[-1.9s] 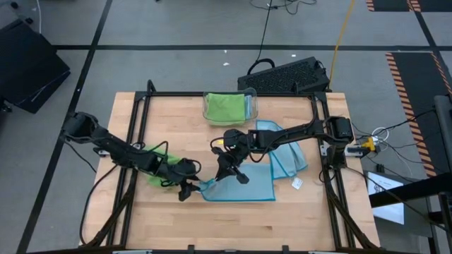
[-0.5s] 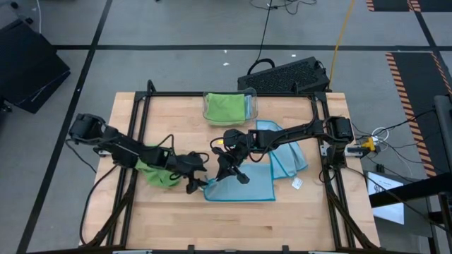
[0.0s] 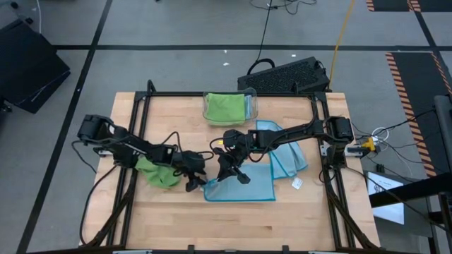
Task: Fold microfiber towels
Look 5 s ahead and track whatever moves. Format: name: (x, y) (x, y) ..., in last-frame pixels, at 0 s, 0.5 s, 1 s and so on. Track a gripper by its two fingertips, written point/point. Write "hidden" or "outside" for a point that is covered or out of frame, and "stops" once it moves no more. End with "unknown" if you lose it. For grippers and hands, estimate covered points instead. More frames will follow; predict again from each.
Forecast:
blue microfiber towel: (240, 183) (240, 183) (240, 183) (240, 183) (241, 182) (241, 182) (243, 180) (219, 189) (214, 187) (218, 193) (226, 188)
robot's left gripper: (205, 176)/(205, 185) (202, 173)/(202, 183) (201, 175)/(201, 190) (208, 174)/(208, 188) (213, 177)/(210, 188) (210, 184)/(210, 184) (213, 178)/(213, 178) (203, 194)/(203, 194) (193, 187)/(193, 187) (195, 188)/(195, 189) (201, 165)/(201, 165)
robot's right gripper: (217, 181)/(217, 181) (218, 181)/(218, 181) (218, 181)/(218, 181) (219, 182)/(219, 181) (219, 182)/(219, 182) (219, 181)/(219, 181) (222, 163)/(222, 163) (232, 165)/(232, 165) (235, 173)/(235, 173) (240, 184)/(240, 184) (236, 173)/(236, 173)

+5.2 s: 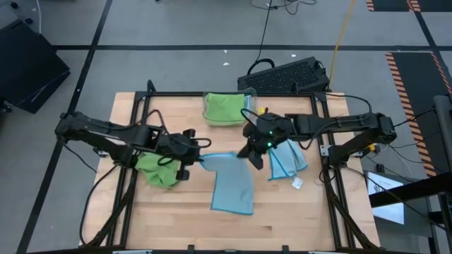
blue microfiber towel: (231, 181) (228, 173) (229, 169) (229, 170) (229, 176) (230, 180) stops
robot's left gripper: (204, 160)/(204, 160) (211, 137)/(211, 137) (213, 137)/(213, 138) (216, 136)/(216, 136) (212, 160)/(212, 160) (212, 176)/(212, 176) (213, 179)/(213, 180) (211, 160)/(211, 160) (207, 172)/(207, 172) (211, 182)/(211, 183) (211, 186)/(211, 187)
robot's right gripper: (237, 157)/(237, 157) (242, 143)/(242, 142) (243, 140)/(243, 140) (244, 136)/(244, 136) (244, 155)/(244, 155) (248, 173)/(248, 173) (250, 179)/(250, 179) (245, 170)/(245, 170) (242, 179)/(242, 179) (246, 186)/(246, 185) (248, 192)/(248, 191)

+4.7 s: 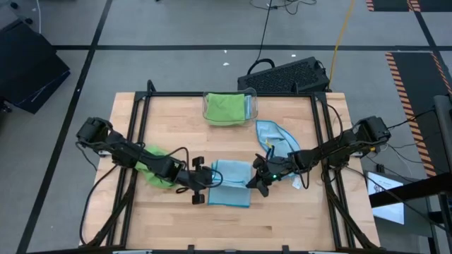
blue microfiber towel: (230, 183) (229, 183) (227, 186) (227, 186) (226, 186) (226, 187) (225, 188) (225, 188) (225, 181) (224, 172) (224, 169)
robot's left gripper: (211, 183)/(211, 184) (211, 188)/(211, 189) (210, 192)/(210, 201) (214, 166)/(217, 174) (218, 158)/(221, 171) (217, 160)/(219, 170) (212, 169)/(212, 171) (212, 171)/(212, 171) (213, 169)/(213, 170) (213, 150)/(213, 150) (212, 161)/(212, 161)
robot's right gripper: (247, 188)/(247, 188) (248, 194)/(249, 192) (248, 195)/(249, 191) (241, 175)/(245, 174) (246, 169)/(253, 167) (241, 175)/(247, 173) (241, 171)/(247, 169) (240, 170)/(247, 167) (243, 172)/(244, 171) (242, 149)/(242, 149) (245, 159)/(245, 159)

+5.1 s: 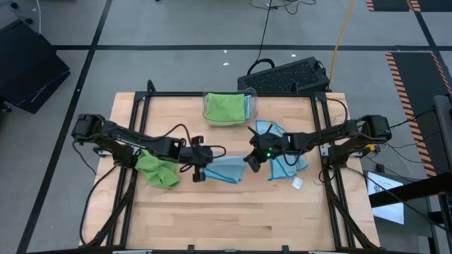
blue microfiber towel: (224, 169) (220, 172) (218, 173) (218, 175) (217, 176) (217, 176) (218, 176) (221, 176) (220, 175) (218, 172) (219, 159)
robot's left gripper: (211, 162)/(211, 162) (208, 163)/(208, 163) (203, 167)/(203, 171) (209, 164)/(211, 172) (210, 157)/(214, 162) (214, 168)/(214, 170) (216, 173)/(216, 174) (219, 173)/(219, 175) (219, 173)/(220, 175) (219, 169)/(220, 170) (204, 154)/(206, 156)
robot's right gripper: (243, 160)/(243, 160) (238, 173)/(238, 173) (236, 177)/(237, 176) (236, 179)/(239, 177) (236, 182)/(242, 183) (234, 175)/(242, 180) (228, 183)/(238, 188) (228, 170)/(237, 176) (223, 171)/(229, 176) (226, 173)/(226, 174) (222, 161)/(222, 161)

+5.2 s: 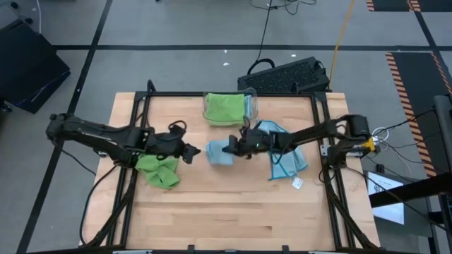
blue microfiber towel: (221, 152) (230, 122) (225, 98) (213, 99) (218, 104) (227, 105) (230, 106) stops
robot's left gripper: (197, 149)/(201, 151) (193, 151)/(198, 153) (193, 147)/(199, 149) (193, 146)/(199, 147) (193, 146)/(199, 148) (193, 147)/(199, 148) (195, 151)/(200, 153) (196, 147)/(201, 149) (194, 148)/(199, 150) (185, 153)/(190, 155) (155, 162)/(165, 165)
robot's right gripper: (222, 149)/(222, 150) (230, 118)/(230, 119) (222, 93)/(223, 94) (214, 96)/(214, 96) (221, 101)/(222, 101) (231, 99)/(234, 101) (242, 95)/(250, 98) (229, 96)/(234, 95) (234, 102)/(235, 102) (235, 98)/(235, 98) (235, 91)/(235, 91)

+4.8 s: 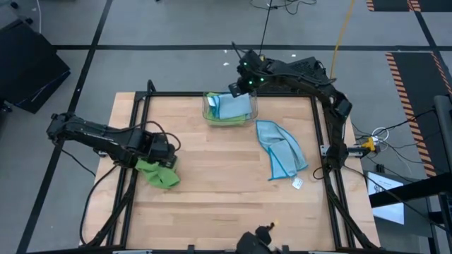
green microfiber towel: (158, 167) (158, 167) (165, 167) (187, 182) (185, 193) (189, 187) (194, 183) (205, 183) (206, 186) (210, 189) (208, 191)
robot's left gripper: (157, 160)/(165, 162) (155, 167)/(165, 168) (176, 162)/(176, 162) (187, 184)/(187, 185) (183, 192)/(183, 192) (186, 178)/(186, 178) (197, 174)/(197, 174) (196, 178)/(195, 178) (196, 177)/(196, 178) (198, 171)/(198, 172) (194, 180)/(194, 180)
robot's right gripper: (236, 92)/(236, 92) (233, 95)/(233, 95) (225, 122)/(225, 122) (219, 145)/(221, 140) (208, 152)/(209, 145) (221, 146)/(219, 141) (221, 150)/(214, 141) (214, 163)/(206, 155) (211, 176)/(202, 169) (229, 193)/(219, 191) (218, 175)/(211, 171)

